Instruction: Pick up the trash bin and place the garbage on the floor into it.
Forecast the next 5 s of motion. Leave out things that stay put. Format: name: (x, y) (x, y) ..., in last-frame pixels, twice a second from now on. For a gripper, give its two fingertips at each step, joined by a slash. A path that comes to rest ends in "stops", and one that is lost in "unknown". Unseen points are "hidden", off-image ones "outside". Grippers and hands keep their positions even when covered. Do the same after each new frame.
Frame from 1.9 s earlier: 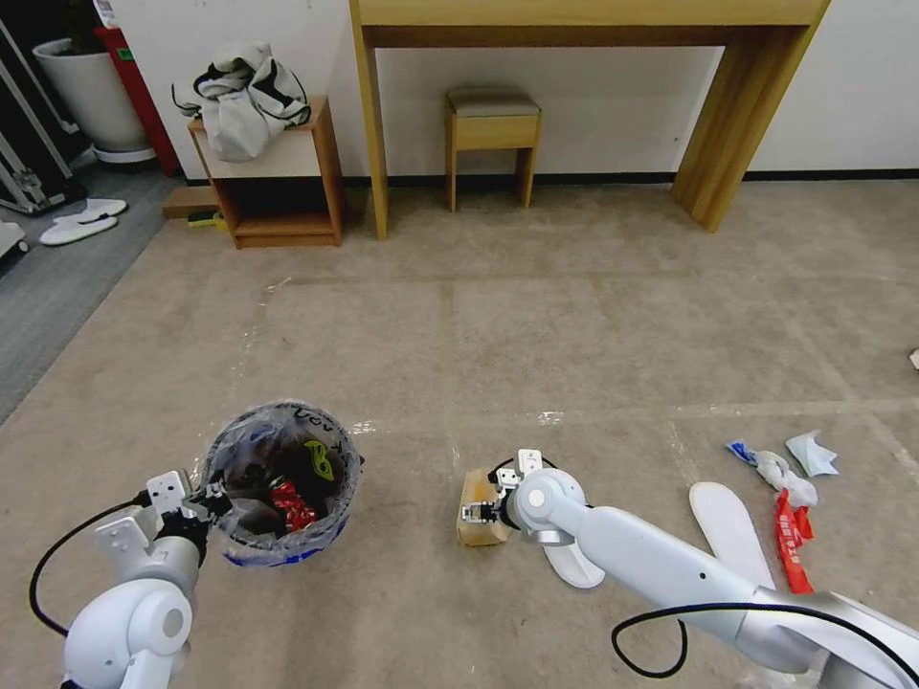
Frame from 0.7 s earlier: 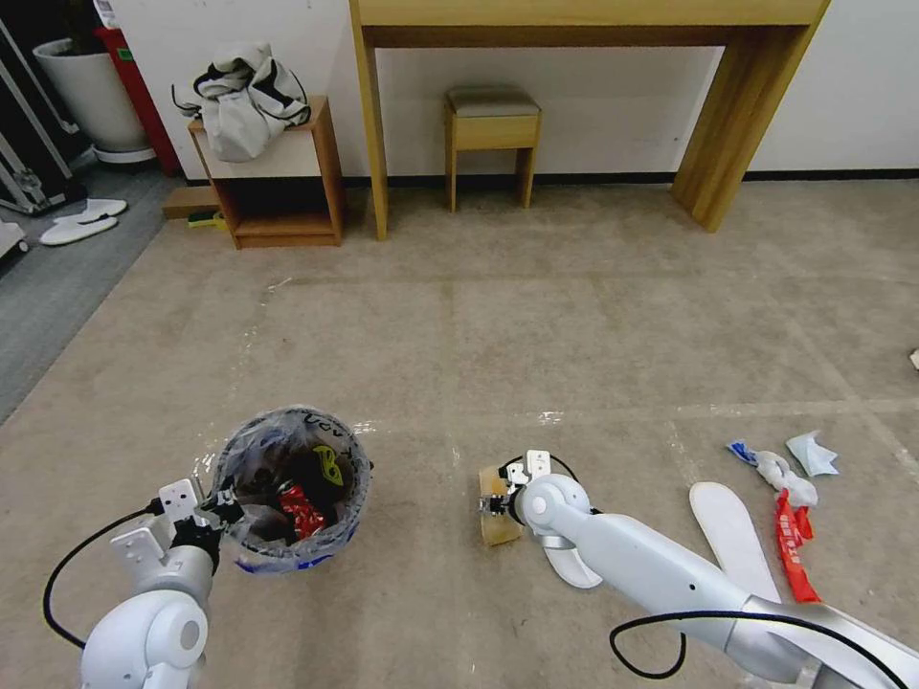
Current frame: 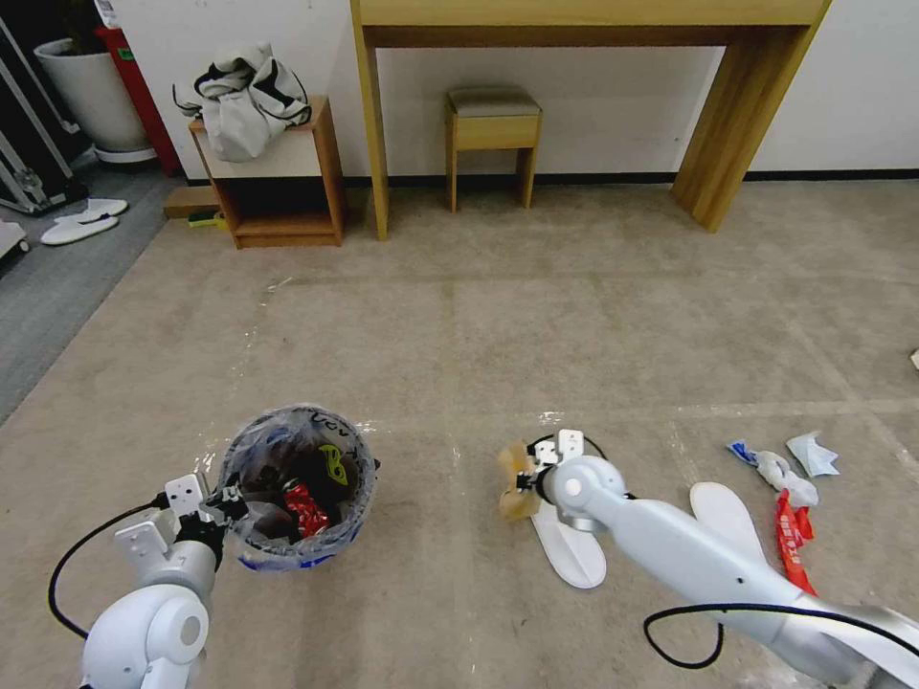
trash bin with plastic liner: (299, 488) (310, 479) (341, 482) (373, 496) (406, 513) (423, 509) (430, 505) (434, 505) (436, 503) (429, 504) (401, 497)
brown paper bag: (518, 481) (547, 436) (573, 391) (528, 375) (466, 373) (431, 430) (425, 448) (420, 482) (435, 516) (430, 524) (402, 517)
robot's left gripper: (237, 476)/(238, 476) (253, 466)/(253, 466) (281, 460)/(282, 460) (319, 473)/(320, 473) (345, 488)/(346, 487) (368, 486)/(369, 486) (373, 477)/(374, 477) (379, 477)/(379, 477) (378, 477)/(379, 477) (373, 482)/(374, 481) (332, 486)/(332, 486)
robot's right gripper: (525, 478)/(524, 478) (552, 435)/(550, 435) (584, 391)/(583, 391) (540, 348)/(539, 349) (481, 379)/(480, 380) (445, 448)/(444, 450) (442, 461)/(441, 462) (454, 443)/(434, 477) (466, 431)/(434, 490) (477, 405)/(444, 468) (524, 350)/(482, 404)

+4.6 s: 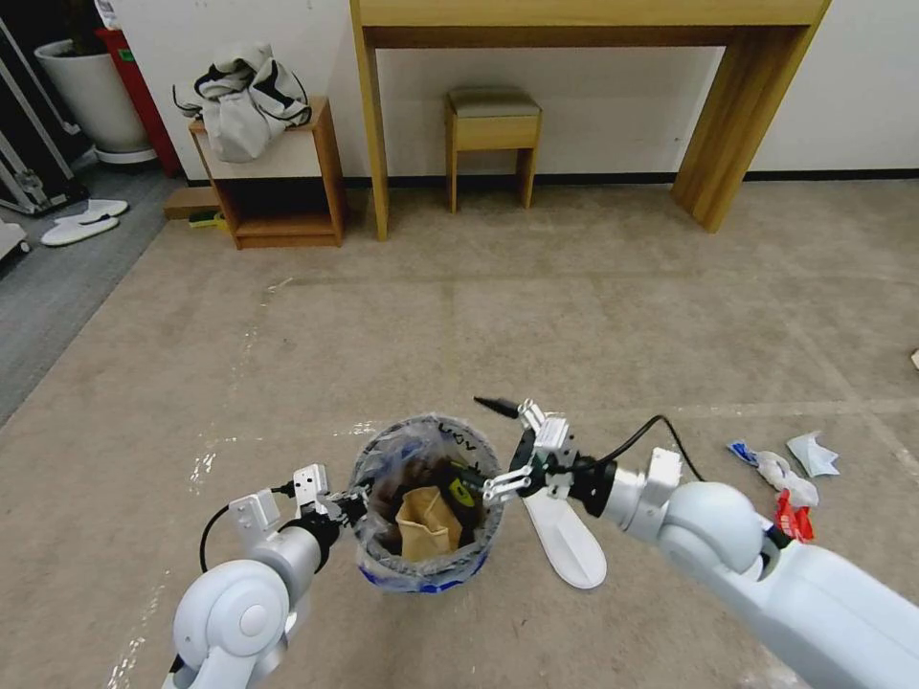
trash bin with plastic liner: (427, 504) (395, 495) (363, 486) (354, 477) (356, 473) (356, 477) (359, 481) (363, 483) (366, 485) (372, 484) (384, 482)
brown paper bag: (428, 524) (396, 515) (363, 506) (353, 497) (356, 493) (355, 496) (358, 500) (363, 502) (366, 503) (371, 503) (381, 501)
white slipper: (561, 527) (561, 527) (561, 527) (561, 527) (561, 527) (561, 527) (561, 526) (563, 525) (567, 523) (575, 516) (620, 462)
robot's left gripper: (368, 483)/(369, 483) (330, 486)/(330, 486) (308, 482)/(309, 481) (297, 460)/(298, 459) (296, 460)/(297, 460) (300, 464)/(301, 464) (303, 470)/(303, 470) (306, 471)/(307, 470) (311, 473)/(311, 473) (317, 472)/(317, 471) (326, 464)/(326, 464)
robot's right gripper: (482, 397)/(448, 460) (542, 343)/(498, 391) (582, 361)/(537, 392) (617, 477)/(572, 494) (577, 510)/(535, 528) (596, 523)/(556, 543) (582, 526)/(543, 546) (581, 520)/(543, 541) (579, 520)/(548, 537) (576, 519)/(565, 524) (628, 471)/(626, 471)

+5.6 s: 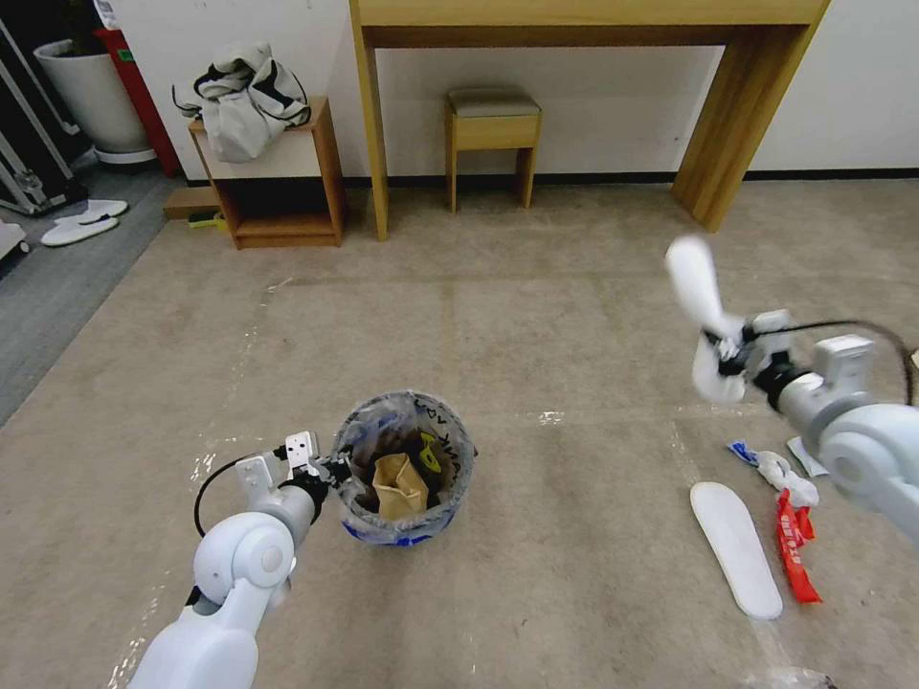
trash bin with plastic liner: (404, 468) (422, 482) (432, 492) (450, 490) (466, 496) (472, 503) (471, 498) (471, 498) stops
brown paper bag: (399, 487) (415, 501) (427, 511) (447, 511) (465, 517) (467, 522) (469, 519) stops
white slipper: (708, 320) (722, 230) (619, 247) (521, 329) (467, 380) (448, 400) (436, 412) (440, 393) (439, 405) (437, 418) (438, 432)
robot's left gripper: (351, 450)/(352, 450) (367, 460)/(368, 460) (379, 469)/(379, 469) (392, 466)/(393, 465) (410, 469)/(411, 468) (417, 469)/(418, 468) (416, 469)/(417, 469) (416, 474)/(417, 473) (417, 476)/(418, 476) (417, 472)/(418, 472) (416, 468)/(417, 468)
robot's right gripper: (712, 322)/(711, 322) (718, 246)/(716, 247) (599, 287)/(597, 289) (498, 372)/(497, 373) (470, 407)/(469, 409) (457, 426)/(456, 428) (450, 432)/(449, 434) (455, 407)/(454, 409) (453, 415)/(452, 417) (447, 440)/(446, 442) (454, 435)/(442, 454)

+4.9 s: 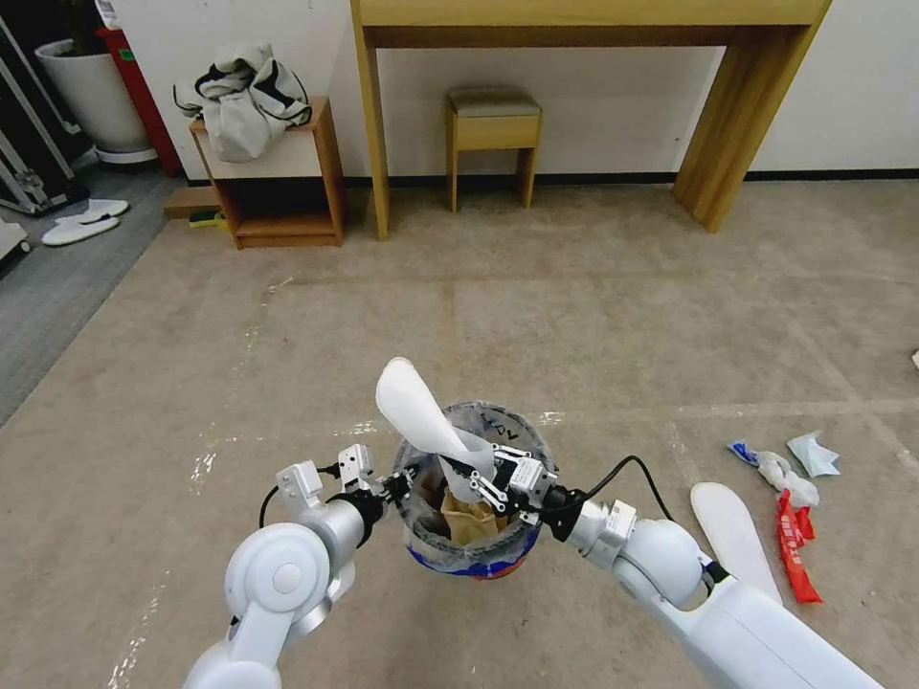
trash bin with plastic liner: (474, 491) (473, 492) (471, 492) (470, 492) (468, 491) (452, 485) (443, 484) (434, 484) (439, 481) (437, 482) (431, 485)
brown paper bag: (472, 514) (470, 515) (469, 515) (466, 515) (462, 515) (445, 511) (436, 510) (427, 510) (432, 507) (429, 508) (424, 510)
white slipper: (435, 428) (452, 447) (469, 467) (467, 477) (461, 485) (442, 482) (434, 482) (427, 482) (432, 479) (429, 481) (424, 484)
robot's left gripper: (416, 469)/(417, 469) (415, 470)/(416, 470) (414, 472)/(415, 471) (415, 471)/(415, 471) (411, 473)/(412, 473) (396, 465)/(396, 465) (380, 470)/(381, 469) (377, 463)/(378, 463) (382, 460)/(383, 460) (380, 463)/(381, 463) (376, 466)/(376, 466)
robot's right gripper: (450, 440)/(443, 452) (467, 419)/(439, 465) (477, 408)/(439, 471) (482, 409)/(444, 473) (505, 369)/(459, 433) (645, 319)/(584, 361) (705, 380)/(640, 405) (722, 398)/(659, 421) (761, 406)/(697, 428) (803, 427)/(741, 452) (839, 461)/(779, 483)

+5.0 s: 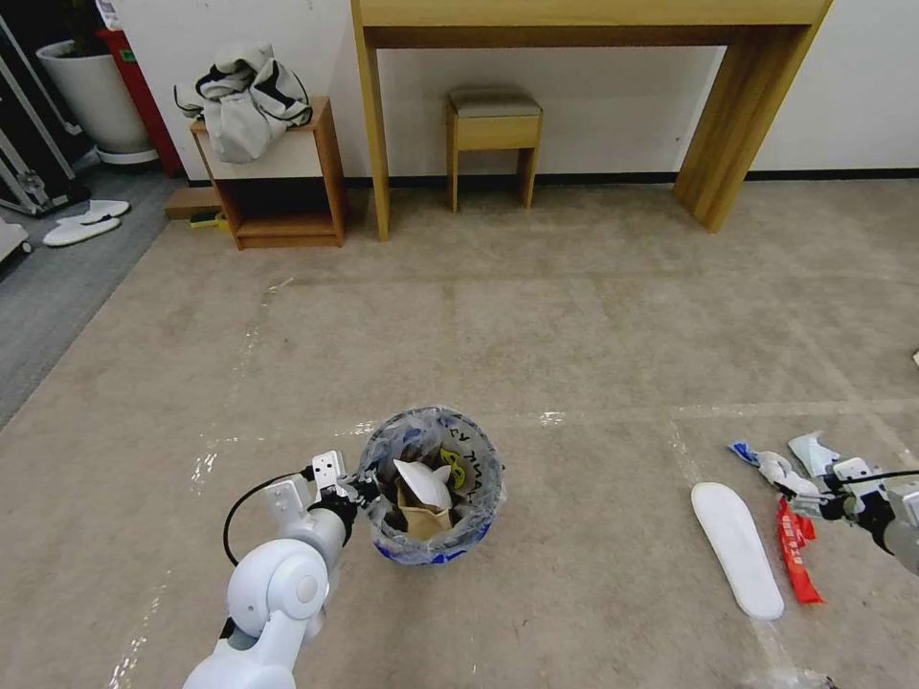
white slipper: (737, 550) (737, 550) (737, 550) (736, 549) (731, 548) (725, 544) (720, 537) (718, 528) (732, 512) (747, 495) (728, 412)
robot's right gripper: (839, 461)/(779, 483) (822, 520)/(766, 529) (806, 555)/(751, 560) (796, 555)/(741, 555) (785, 560)/(732, 561) (770, 562)/(719, 564) (752, 557)/(714, 559) (735, 551)/(718, 552) (729, 549)/(729, 549) (746, 519)/(746, 519) (745, 441)/(745, 441)

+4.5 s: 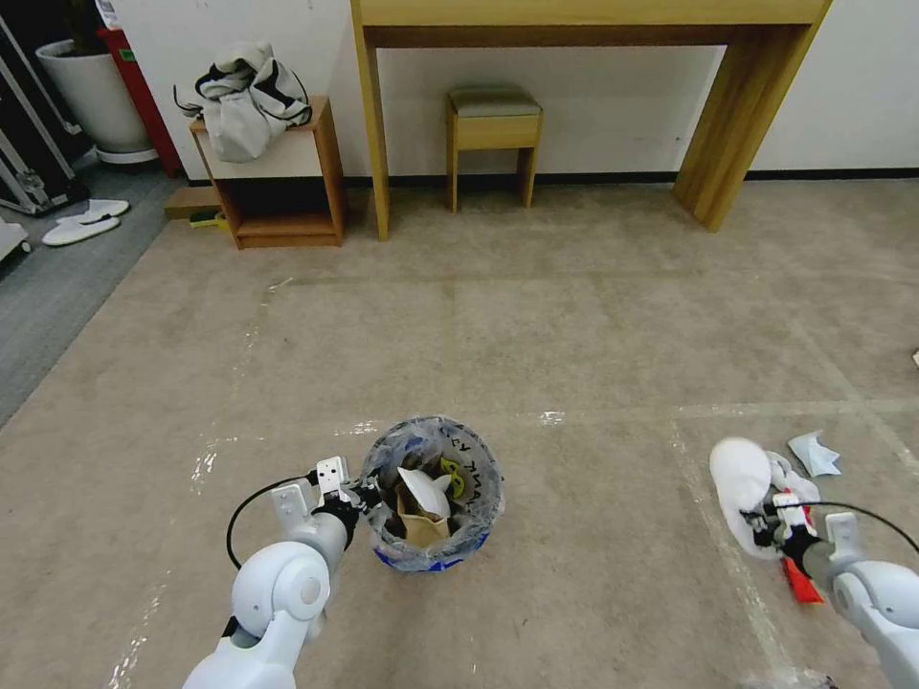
trash bin with plastic liner: (432, 494) (439, 499) (445, 504) (459, 510) (473, 516) (498, 521) stops
brown paper bag: (424, 517) (431, 525) (439, 533) (453, 539) (466, 546) (492, 552) (497, 551) (485, 551) (480, 551) (487, 549) (492, 546)
white slipper: (427, 492) (433, 497) (439, 502) (452, 508) (464, 513) (490, 517) (495, 516) (485, 515) (480, 516) (485, 517) (489, 514)
white slipper: (747, 495) (728, 412) (709, 329) (638, 289) (568, 249) (526, 318) (500, 374) (491, 406) (490, 410) (499, 366) (482, 372)
robot's left gripper: (378, 472)/(379, 472) (375, 475)/(376, 474) (387, 481)/(388, 480) (396, 484)/(397, 484) (409, 488)/(409, 488) (440, 492)/(441, 492) (441, 488)/(442, 487) (438, 482)/(439, 481) (437, 481)/(439, 481) (436, 488)/(437, 487) (439, 490)/(440, 490)
robot's right gripper: (746, 519)/(746, 519) (745, 441)/(745, 441) (708, 348)/(708, 348) (685, 258)/(684, 258) (582, 286)/(582, 287) (527, 363)/(527, 363) (516, 405)/(516, 405) (507, 438)/(507, 439) (507, 438)/(507, 438) (515, 394)/(515, 394) (501, 401)/(501, 401)

